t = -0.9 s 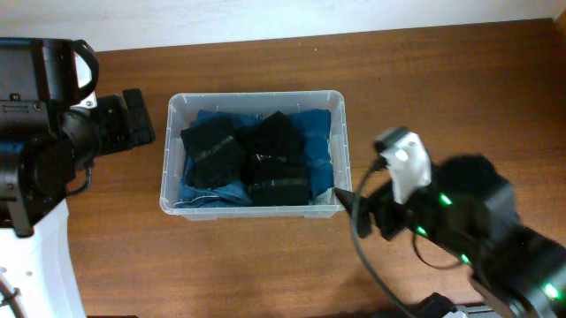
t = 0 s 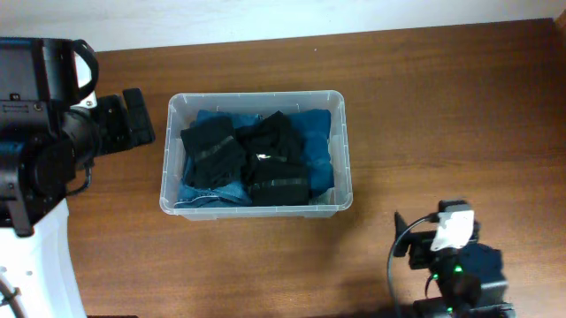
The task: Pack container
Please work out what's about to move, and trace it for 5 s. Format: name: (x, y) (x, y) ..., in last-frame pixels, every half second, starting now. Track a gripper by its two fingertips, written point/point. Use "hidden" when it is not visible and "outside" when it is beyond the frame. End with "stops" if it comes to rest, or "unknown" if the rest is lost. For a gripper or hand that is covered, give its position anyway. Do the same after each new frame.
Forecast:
left gripper: (40, 99)/(133, 89) (40, 99)/(133, 89) (40, 99)/(133, 89) (24, 106)/(123, 95) (41, 147)/(135, 134) (87, 207)/(166, 193) (119, 242)/(187, 226) (126, 240)/(191, 222) stops
right gripper: (396, 212)/(467, 212) (385, 221)/(451, 220) (380, 224)/(444, 223) stops

